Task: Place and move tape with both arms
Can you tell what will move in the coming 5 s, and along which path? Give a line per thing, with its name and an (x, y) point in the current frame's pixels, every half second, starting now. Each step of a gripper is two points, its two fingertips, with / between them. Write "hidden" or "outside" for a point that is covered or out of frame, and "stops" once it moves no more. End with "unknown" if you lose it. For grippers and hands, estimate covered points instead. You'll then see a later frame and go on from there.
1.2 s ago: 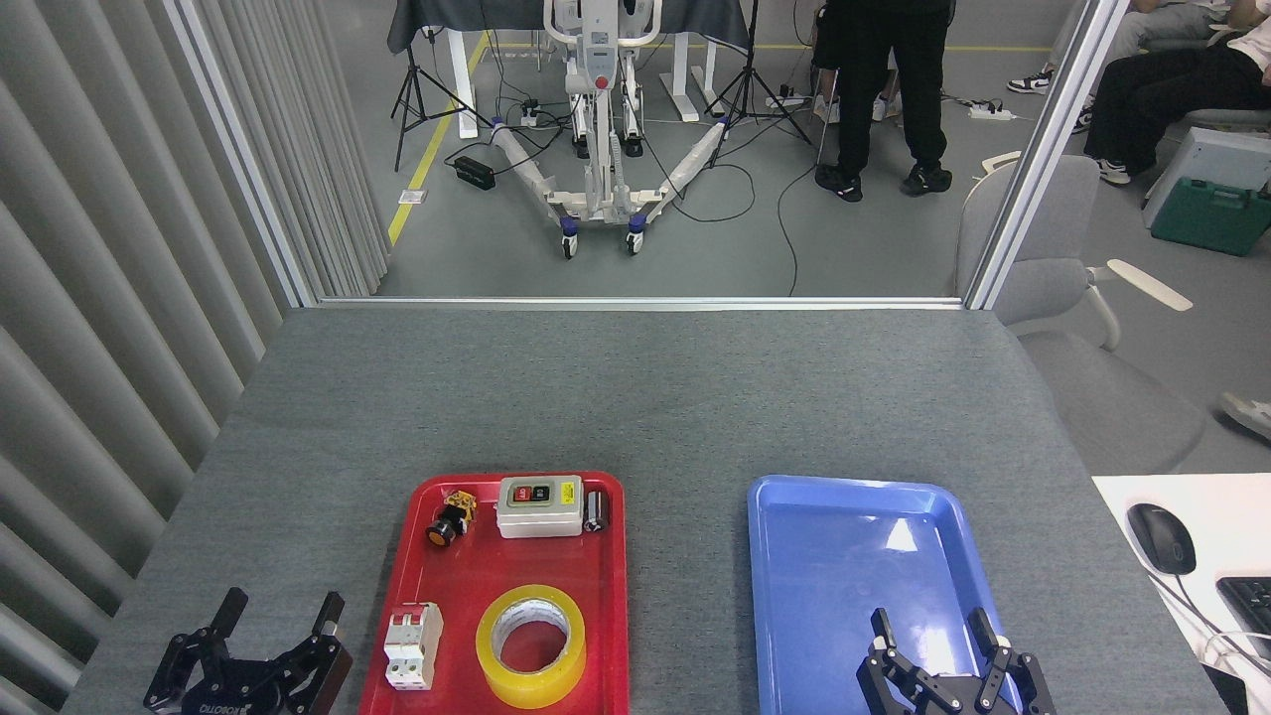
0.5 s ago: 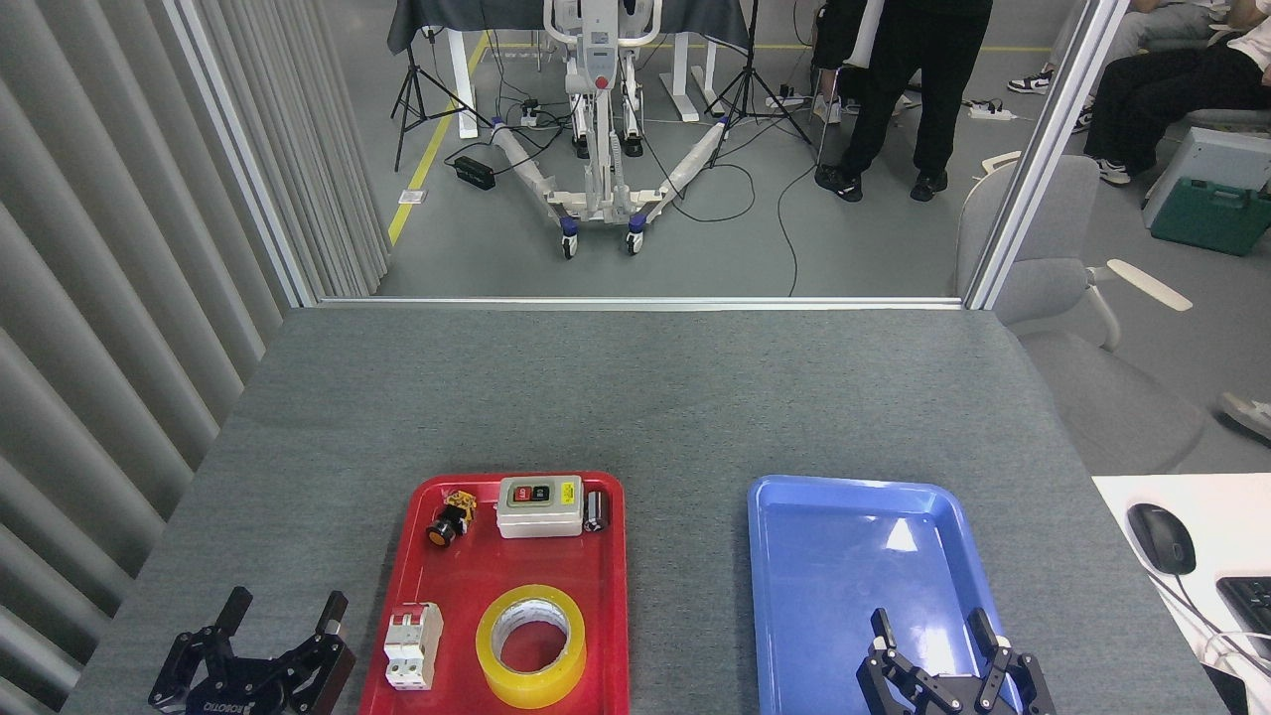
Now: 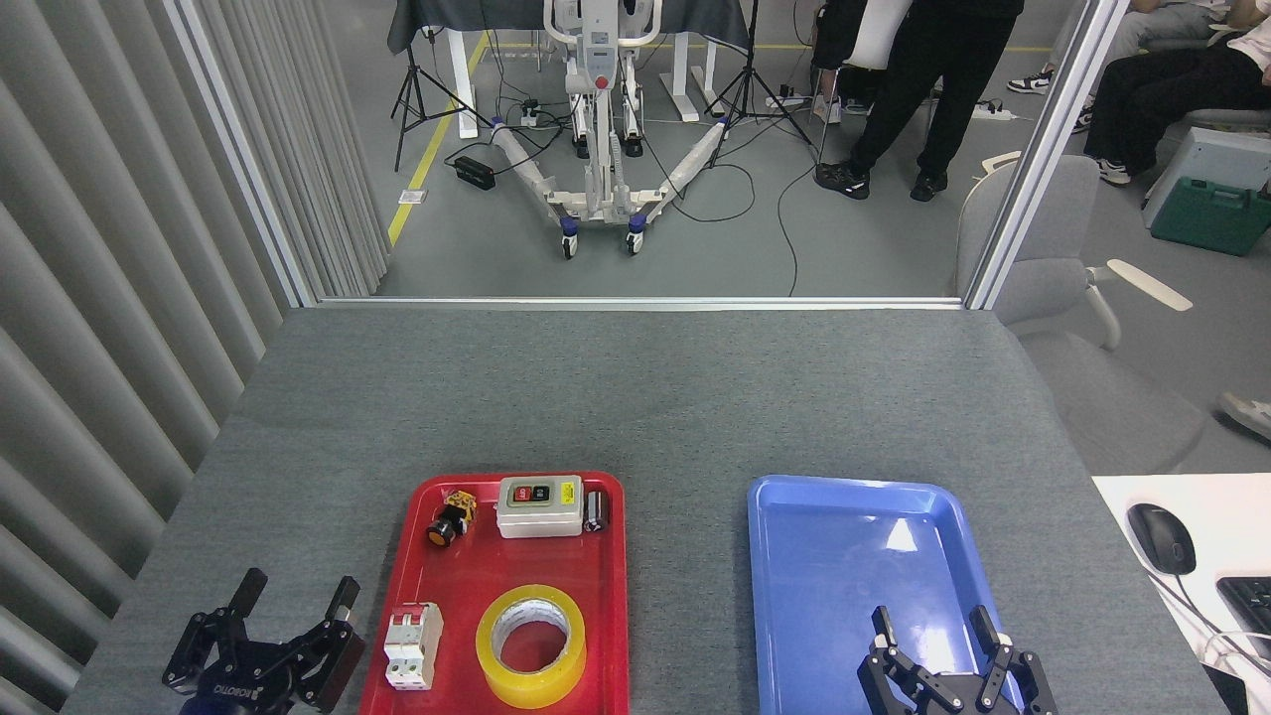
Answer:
yellow tape roll: (530, 646) (530, 646) (530, 646) (530, 646) (530, 646) (534, 643) (643, 601) (718, 586) (738, 594) (756, 621) (803, 645)
robot's left gripper: (256, 569)/(344, 576) (299, 523)/(380, 534) (420, 549)/(489, 578) (443, 573)/(507, 603) (465, 594)/(512, 616) (505, 623)/(505, 623) (646, 562)/(646, 562) (708, 567)/(708, 567) (723, 568)/(723, 568) (737, 588)/(737, 588) (733, 609)/(756, 639)
robot's right gripper: (974, 609)/(881, 610) (975, 609)/(883, 610) (976, 608)/(883, 609) (977, 608)/(884, 608) (978, 608)/(885, 608) (978, 607)/(885, 608) (978, 606)/(885, 607) (926, 597)/(843, 629) (851, 613)/(782, 674) (759, 646)/(708, 709) (746, 667)/(746, 667)

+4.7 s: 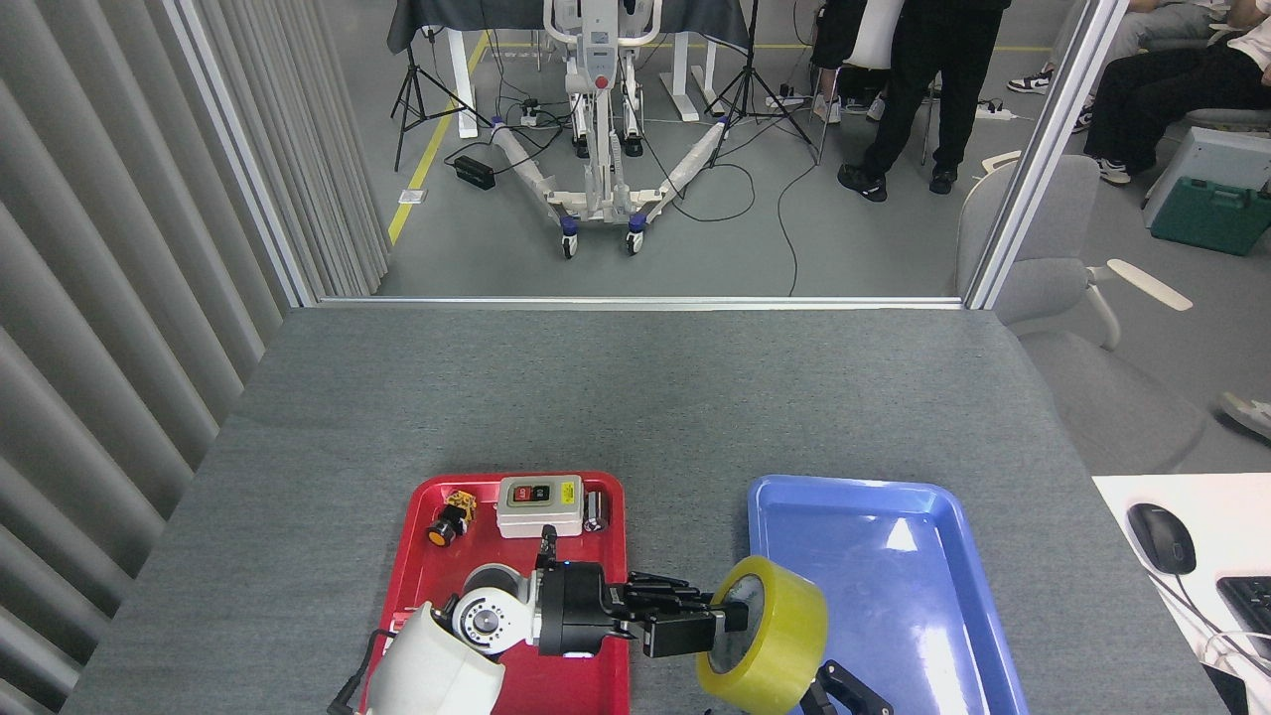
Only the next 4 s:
yellow tape roll: (763, 636) (828, 646) (931, 633) (987, 621) (943, 621) (896, 640) stops
robot's left gripper: (744, 604)/(744, 604) (718, 592)/(743, 621) (548, 544)/(584, 554) (433, 571)/(510, 599) (397, 563)/(477, 586) (387, 550)/(467, 574) (377, 552)/(458, 573) (364, 553)/(449, 566) (346, 565)/(431, 568)
robot's right gripper: (736, 658)/(715, 684) (772, 661)/(772, 661) (892, 597)/(892, 597) (930, 623)/(928, 624) (964, 617)/(881, 624) (973, 569)/(886, 574) (1010, 542)/(915, 544) (1012, 564)/(916, 563) (1006, 591)/(911, 587)

